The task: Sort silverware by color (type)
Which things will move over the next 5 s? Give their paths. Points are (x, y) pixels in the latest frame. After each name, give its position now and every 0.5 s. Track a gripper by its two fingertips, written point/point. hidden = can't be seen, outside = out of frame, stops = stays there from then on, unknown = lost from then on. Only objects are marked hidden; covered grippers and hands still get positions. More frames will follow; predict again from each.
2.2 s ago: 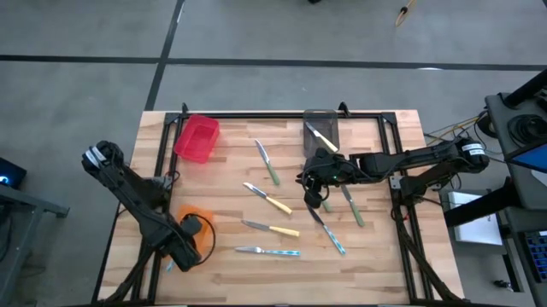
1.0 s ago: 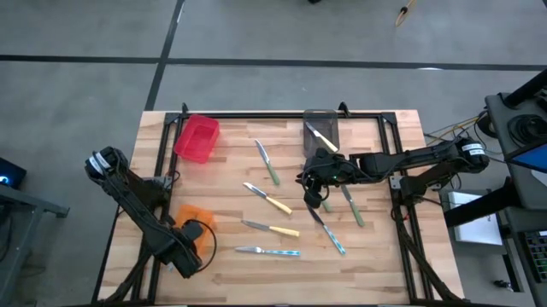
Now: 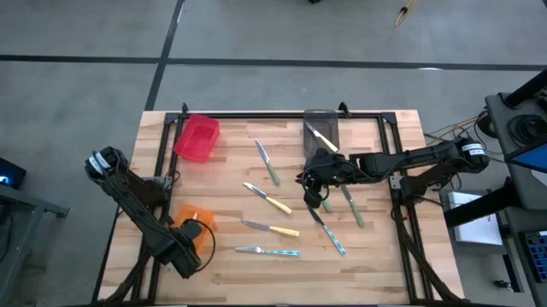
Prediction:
robot's left gripper: (179, 242)/(182, 246) (175, 242)/(178, 245) (188, 250)/(191, 254) (188, 250)/(188, 250) (183, 250)/(183, 250) (180, 248)/(180, 248) (177, 247)/(177, 247) (191, 248)/(191, 248) (227, 237)/(227, 237) (241, 210)/(241, 210) (249, 176)/(249, 176)
robot's right gripper: (296, 181)/(297, 178) (296, 181)/(297, 178) (296, 181)/(297, 178) (296, 181)/(297, 178) (296, 181)/(297, 178) (296, 181)/(297, 178) (296, 181)/(297, 178) (296, 182)/(297, 179) (295, 191)/(296, 188) (295, 191)/(296, 188) (288, 191)/(289, 188)

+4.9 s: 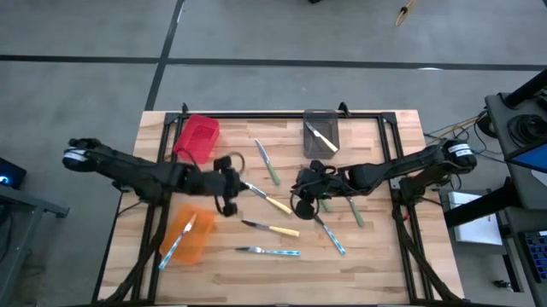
robot's left gripper: (249, 185)/(249, 185) (246, 158)/(246, 158) (243, 164)/(243, 164) (246, 167)/(246, 167) stops
robot's right gripper: (291, 192)/(292, 189) (277, 191)/(278, 188) (285, 193)/(286, 190) (281, 197)/(282, 193) (277, 204)/(280, 195) (270, 207)/(273, 198) (273, 208)/(276, 200) (273, 207)/(276, 200) stops

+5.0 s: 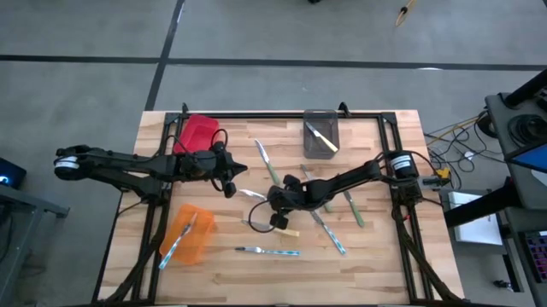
yellow-handled knife: (266, 199) (272, 193) (283, 163) (306, 145) (323, 132) (321, 135) stops
robot's left gripper: (247, 167)/(247, 167) (247, 166)/(247, 166) (248, 166)/(248, 166) (248, 165)/(248, 165) (249, 164)/(249, 164) (249, 164)/(249, 164) (249, 164)/(249, 164) (249, 164)/(249, 164) (249, 168)/(249, 168) (265, 201)/(265, 201) (268, 224)/(268, 224)
robot's right gripper: (273, 203)/(273, 201) (280, 197)/(281, 195) (293, 170)/(294, 168) (317, 143)/(319, 142) (333, 138)/(335, 137) (327, 140)/(329, 138) (324, 140)/(326, 138) (324, 140)/(327, 137) (320, 138)/(323, 135) (303, 161)/(304, 158) (312, 184)/(313, 181)

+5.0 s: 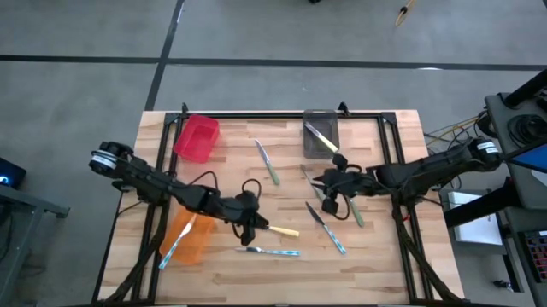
green-handled knife: (268, 163) (268, 163) (268, 163) (268, 163) (268, 163) (268, 163) (268, 163) (268, 163) (267, 163) (262, 173) (254, 190)
robot's left gripper: (268, 224)/(268, 224) (266, 233)/(266, 233) (270, 242)/(270, 242) (268, 242)/(268, 242) (255, 235)/(255, 235) (243, 218)/(243, 218) (241, 201)/(241, 201) (241, 188)/(241, 188) stops
robot's right gripper: (312, 184)/(313, 181) (307, 192)/(308, 188) (301, 193)/(301, 189) (290, 184)/(292, 180) (284, 170)/(286, 167) (278, 167)/(280, 164) (273, 170)/(277, 165) (268, 174)/(272, 169) (269, 171)/(273, 166) (265, 183)/(268, 179) (259, 195)/(261, 189)

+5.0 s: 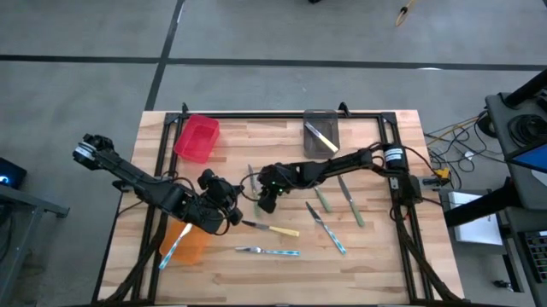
robot's left gripper: (244, 187)/(244, 187) (251, 196)/(251, 196) (256, 203)/(256, 203) (254, 199)/(259, 201) (253, 195)/(261, 198) (252, 194)/(257, 196) (251, 194)/(252, 194) (245, 184)/(246, 184) (249, 188)/(249, 188) (256, 199)/(256, 199) (252, 201)/(252, 202)
robot's right gripper: (259, 195)/(261, 189) (278, 179)/(280, 172) (296, 163)/(298, 156) (309, 159)/(310, 152) (309, 156)/(311, 149) (311, 151)/(313, 144) (311, 151)/(313, 144) (311, 151)/(313, 145) (311, 152)/(313, 145) (303, 156)/(305, 149) (274, 169)/(274, 166)

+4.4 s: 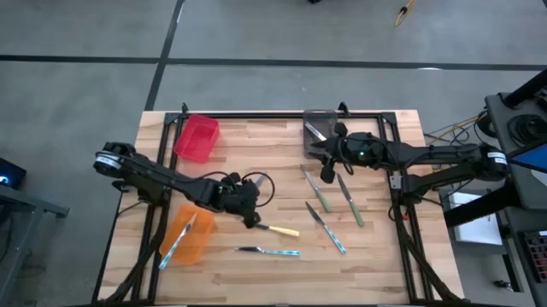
robot's left gripper: (257, 198)/(257, 198) (252, 201)/(252, 201) (248, 195)/(251, 201) (247, 192)/(251, 199) (248, 194)/(248, 195) (246, 191)/(247, 191) (243, 188)/(243, 189) (243, 187)/(247, 191) (242, 189)/(246, 194) (243, 191)/(244, 191) (248, 189)/(248, 189)
robot's right gripper: (307, 153)/(310, 146) (278, 169)/(279, 164) (270, 175)/(270, 174) (269, 175)/(269, 174) (270, 178)/(270, 177) (272, 181)/(272, 180) stops

